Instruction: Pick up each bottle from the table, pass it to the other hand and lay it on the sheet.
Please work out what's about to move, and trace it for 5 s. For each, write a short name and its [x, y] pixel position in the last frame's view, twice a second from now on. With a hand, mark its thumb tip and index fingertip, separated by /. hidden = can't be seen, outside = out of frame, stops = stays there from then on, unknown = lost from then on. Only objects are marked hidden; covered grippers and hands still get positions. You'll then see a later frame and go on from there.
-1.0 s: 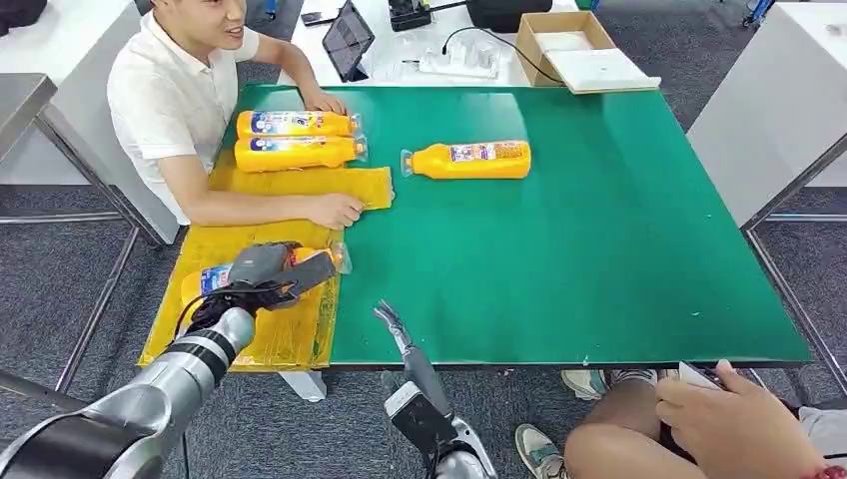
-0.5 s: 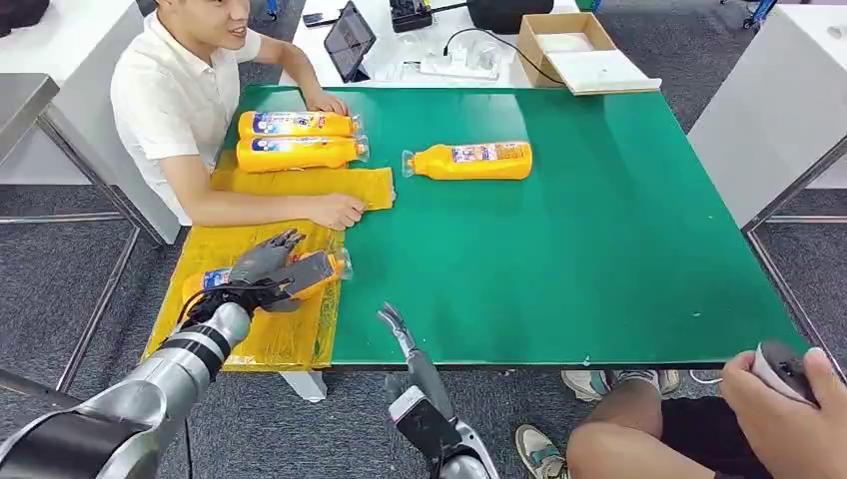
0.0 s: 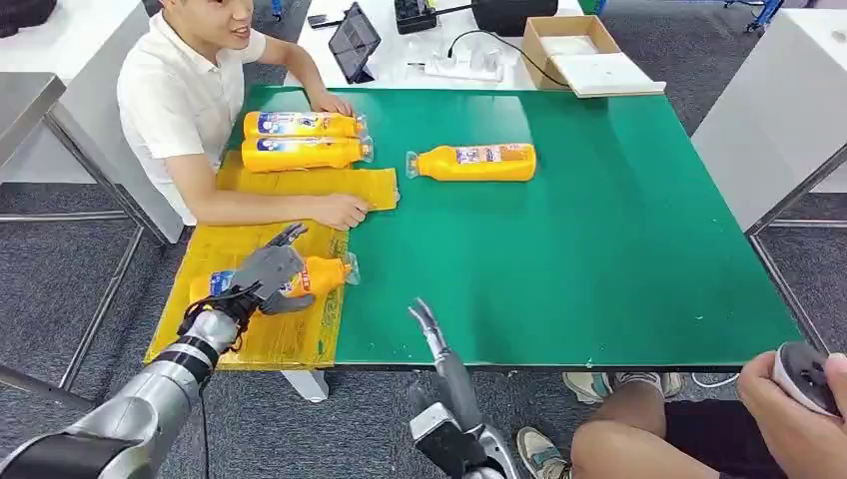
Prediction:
orange detergent bottle: [270, 282] [269, 283] [269, 281] [269, 283] [273, 264] [292, 189] stops
orange detergent bottle: [472, 161] [471, 161] [477, 193] [484, 271] [486, 290] [485, 288] [480, 284] [479, 285] [485, 283] stops
left robot hand: [315, 299]/[307, 226] [315, 300]/[286, 230] [297, 301]/[242, 233] [291, 310]/[216, 242] [311, 302]/[231, 229] [335, 297]/[262, 219] [354, 299]/[289, 219] [356, 301]/[291, 221] [358, 304]/[294, 223] [360, 307]/[297, 226] [350, 304]/[289, 231]
right robot hand: [414, 388]/[410, 306] [459, 395]/[462, 316] [509, 383]/[526, 303] [530, 376]/[565, 301] [538, 352]/[554, 281] [507, 340]/[520, 268] [495, 330]/[504, 260] [493, 326]/[502, 257] [499, 317]/[509, 257] [508, 307]/[518, 257] [508, 308]/[519, 257]
left hand of man in white shirt (as seen in image): [360, 202]/[368, 210] [383, 163]/[395, 171] [427, 178]/[436, 195] [420, 247]/[419, 274] [327, 247]/[336, 267] [342, 192]/[349, 207] [337, 231]/[345, 237] [341, 226]/[349, 232] stops
seated operator's hand with controller: [835, 359]/[766, 355] outside outside outside [843, 231]/[816, 220] [833, 263]/[786, 238] [812, 250]/[776, 221] [804, 247]/[783, 215] [809, 249]/[790, 219] [818, 252]/[797, 224] outside

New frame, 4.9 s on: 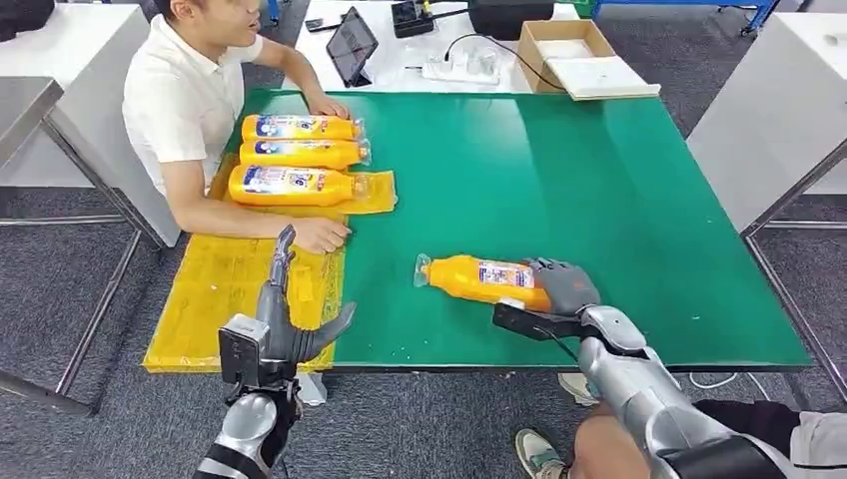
orange detergent bottle: [494, 283] [459, 249] [427, 270] [396, 288] [375, 299] [369, 306] [363, 304] [354, 298] [330, 267] [303, 243] [278, 255]
left robot hand: [353, 304]/[291, 226] [337, 302]/[281, 247] [394, 340]/[347, 258] [402, 339]/[344, 271] [397, 339]/[337, 275] [406, 326]/[377, 245] [401, 325]/[371, 264] [390, 318]/[352, 269] [357, 291]/[310, 242] [326, 270]/[287, 213] [307, 275]/[291, 222]
right robot hand: [519, 310]/[525, 261] [463, 299]/[492, 245] [427, 316]/[458, 257] [404, 339]/[426, 273] [397, 352]/[408, 279] [381, 360]/[394, 290] [368, 363]/[389, 284] [358, 362]/[382, 281] [375, 351]/[381, 274] [397, 348]/[404, 271] [394, 352]/[401, 277]
left hand of man in white shirt (as seen in image): [341, 226]/[349, 233] [343, 224]/[351, 232] [341, 224]/[349, 232] [340, 222]/[348, 230] [341, 221]/[351, 230] [341, 222]/[351, 230] [341, 221]/[351, 230] [341, 221]/[350, 230] [340, 220]/[348, 229] [337, 209]/[347, 218] [341, 206]/[349, 213]
seated operator's hand with controller: outside outside outside outside outside outside outside outside outside [834, 380]/[774, 398] [752, 401]/[695, 412]

